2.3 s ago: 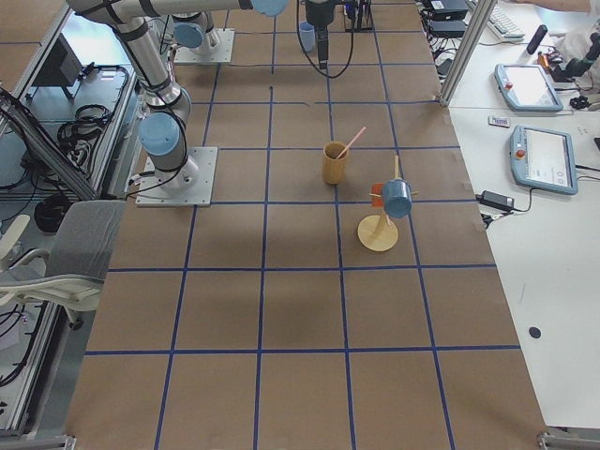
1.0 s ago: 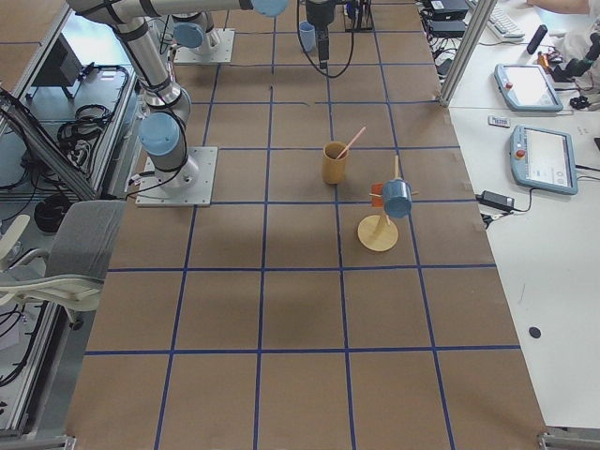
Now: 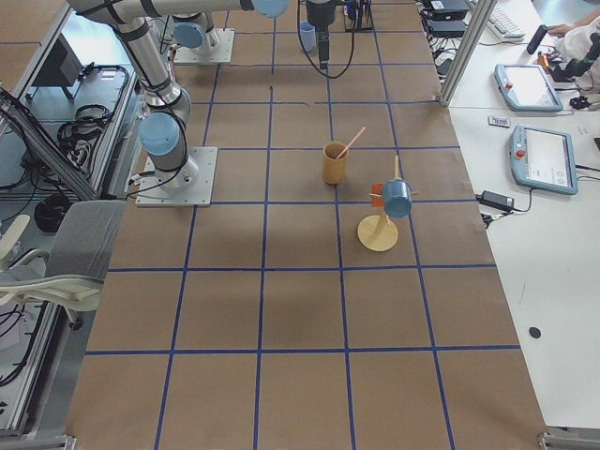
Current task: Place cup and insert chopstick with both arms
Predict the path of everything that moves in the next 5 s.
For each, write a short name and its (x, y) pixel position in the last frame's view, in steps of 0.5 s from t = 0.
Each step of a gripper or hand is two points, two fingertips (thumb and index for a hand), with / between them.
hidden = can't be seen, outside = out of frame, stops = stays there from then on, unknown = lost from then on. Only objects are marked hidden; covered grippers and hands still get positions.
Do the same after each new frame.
light blue cup: (307, 36) (307, 36) (307, 36) (308, 36) (308, 36) (314, 38) (326, 42) (337, 57) (348, 75) (354, 86) (354, 88)
robot's left gripper: outside outside (315, 18)/(318, 30) (305, 28)/(309, 40) (305, 36)/(306, 41) (311, 35)/(311, 36) (326, 35)/(326, 36) (344, 54)/(344, 54) (355, 76)/(355, 76) (354, 84)/(354, 84) (354, 69)/(359, 77)
robot's right gripper: (322, 50)/(324, 69) (322, 50)/(324, 69) (322, 50)/(324, 69) (322, 50)/(324, 69) (322, 50)/(324, 69) (322, 50)/(324, 69) (322, 50)/(324, 69) (322, 50)/(324, 69) (322, 50)/(324, 69) (325, 47)/(327, 66) (343, 61)/(344, 80)

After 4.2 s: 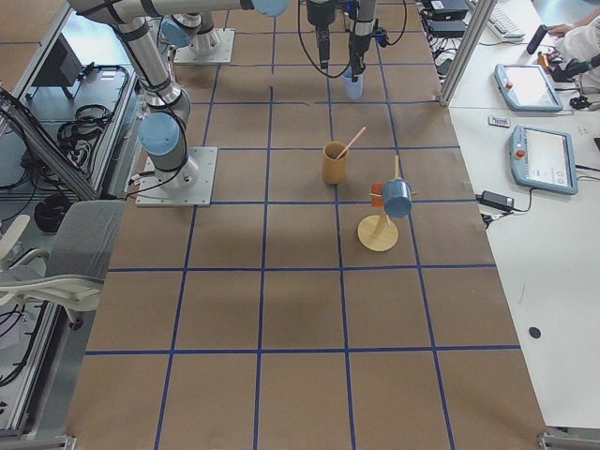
pink chopstick: (347, 147) (347, 147) (347, 147) (347, 147) (347, 147) (347, 147) (346, 148) (349, 140) (352, 129) (359, 107) (373, 56)
person's hand: (551, 33)/(547, 28) (551, 33)/(547, 28) (551, 33)/(547, 28) (551, 33)/(547, 28) (551, 33)/(547, 28) (551, 33)/(547, 28) outside outside outside outside (554, 41)/(551, 39)
robot's left gripper: (355, 81)/(355, 82) (353, 81)/(355, 85) (351, 48)/(356, 59) (325, 10)/(327, 22) outside/(311, 8) outside stops
robot's right gripper: (323, 49)/(325, 68) (332, 53)/(334, 72) (355, 72)/(357, 92) (371, 104)/(376, 122) (361, 118)/(368, 137) (353, 126)/(360, 144) (353, 135)/(357, 144) (356, 137)/(357, 139) (363, 123)/(364, 125) (371, 68)/(371, 70) (379, 31)/(379, 33)

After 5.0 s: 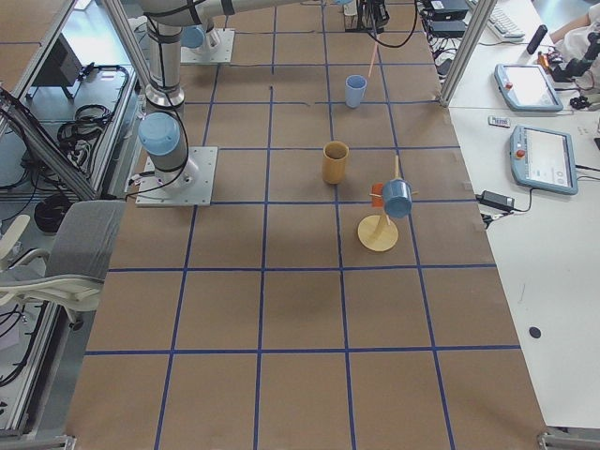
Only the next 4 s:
pink chopstick: (373, 55) (368, 62) (364, 68) (359, 74) (361, 76) (365, 78) stops
robot's right gripper: (379, 32)/(379, 34) (376, 36)/(376, 37) (368, 44)/(369, 45) (362, 55)/(363, 57) (364, 58)/(367, 63) (379, 46)/(384, 62) (374, 61)/(379, 77) (336, 44)/(341, 63) (328, 44)/(334, 62)

